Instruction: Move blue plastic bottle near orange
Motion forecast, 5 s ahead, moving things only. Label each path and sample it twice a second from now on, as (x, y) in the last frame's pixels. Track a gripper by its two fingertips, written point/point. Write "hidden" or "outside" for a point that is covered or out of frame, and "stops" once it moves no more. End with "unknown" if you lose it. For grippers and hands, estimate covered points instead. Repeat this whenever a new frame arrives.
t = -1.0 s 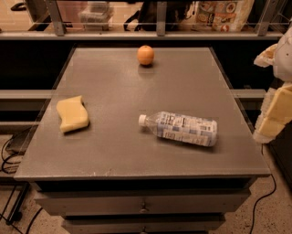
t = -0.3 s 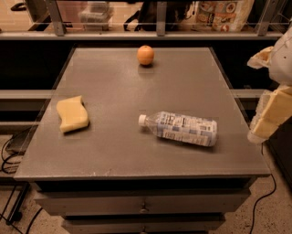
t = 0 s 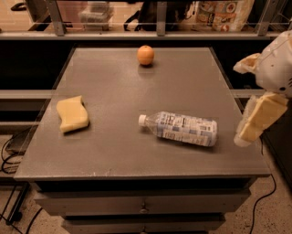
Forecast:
clear plastic bottle with blue label: (181, 128) (181, 128) (181, 128) (181, 128) (180, 129) (185, 122) (197, 104) (198, 100) (200, 98) (209, 93) (214, 88)
robot gripper with yellow fingers: (240, 142)/(235, 69) (220, 149)/(216, 79) (203, 156)/(201, 91) (197, 161)/(195, 104) (191, 151)/(190, 118) (197, 137)/(196, 113) (209, 119)/(209, 93) (210, 115)/(210, 90) (210, 114)/(212, 90) (213, 108)/(220, 88) (213, 101)/(222, 85)

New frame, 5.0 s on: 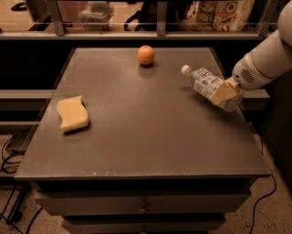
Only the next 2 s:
clear plastic bottle with blue label: (214, 88) (210, 84) (201, 80) (190, 75) (179, 71)
robot gripper with yellow fingers: (213, 101)/(222, 85) (207, 94)/(217, 80) (198, 88)/(207, 74) (188, 82)/(195, 68) (177, 75)/(183, 63)

